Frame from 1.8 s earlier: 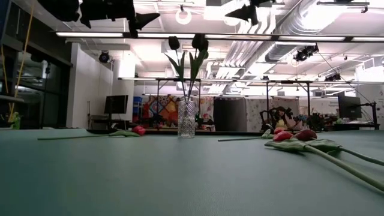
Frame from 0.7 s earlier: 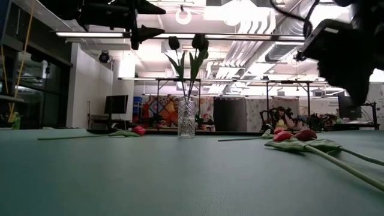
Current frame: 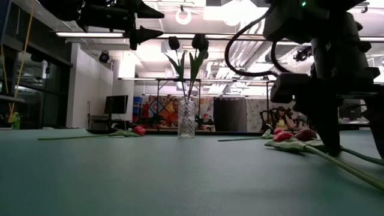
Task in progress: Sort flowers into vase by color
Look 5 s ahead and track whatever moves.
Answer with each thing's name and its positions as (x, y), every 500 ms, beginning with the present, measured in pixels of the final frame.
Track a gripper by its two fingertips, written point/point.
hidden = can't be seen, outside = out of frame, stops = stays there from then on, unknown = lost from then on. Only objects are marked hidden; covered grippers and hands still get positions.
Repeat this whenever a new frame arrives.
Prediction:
dark red tulip: (334, 147) (329, 124) (287, 49) hidden hidden hidden hidden hidden hidden hidden hidden
robot's left gripper: (163, 33)/(164, 17) (159, 36)/(161, 22) (160, 35)/(161, 18) (166, 25)/(165, 4) (175, 4)/outside outside outside outside outside outside outside
robot's right gripper: (337, 156)/outside (327, 127)/(329, 127) (263, 39)/(263, 39) outside outside outside outside outside outside outside outside

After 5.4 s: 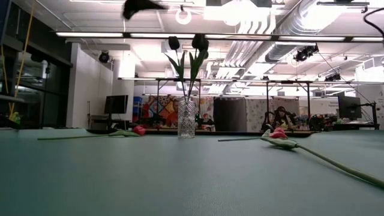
robot's left gripper: (169, 7)/outside (71, 67)/(85, 52) outside outside outside outside outside outside outside outside outside
robot's right gripper: outside outside outside/(300, 3) outside/(308, 10) outside/(308, 11) outside/(310, 11) outside/(311, 11) outside/(311, 10) outside outside outside

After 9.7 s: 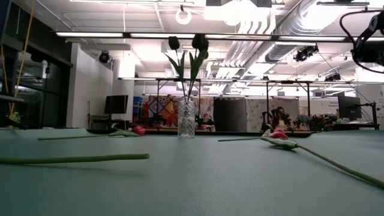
dark red tulip: (63, 160) (63, 160) (63, 160) (63, 160) (63, 160) (63, 160) (37, 98) hidden hidden hidden hidden
robot's left gripper: outside outside (142, 20)/(149, 3) (95, 72)/(93, 49) (13, 113)/outside outside (16, 115)/(15, 115) outside outside outside outside

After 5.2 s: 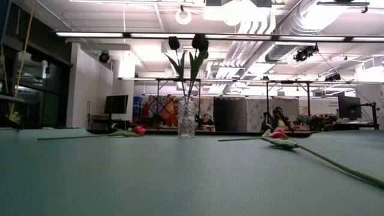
robot's left gripper: outside outside outside outside (174, 12)/outside (171, 9)/outside (170, 11)/outside (170, 11)/outside (170, 11)/outside (173, 16)/outside (167, 1)/outside

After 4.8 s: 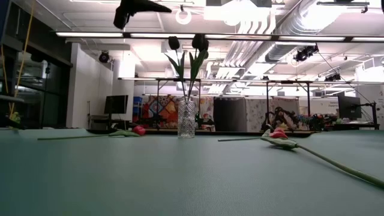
red tulip: (106, 134) (106, 134) (106, 134) (106, 134) (106, 134) (108, 127) (119, 83) (115, 18) hidden hidden hidden
robot's left gripper: (172, 9)/outside (147, 13)/outside (96, 86)/(108, 81) (99, 129)/(111, 130) (110, 134)/(122, 135) (116, 136)/(117, 136) (133, 84)/(133, 84) (119, 5)/(119, 5) outside outside outside
robot's right gripper: outside outside outside/(297, 5) (272, 10)/(288, 20) (263, 3)/(276, 16) outside/(275, 15) outside/(275, 14) outside/(272, 12) outside/(271, 11) stops

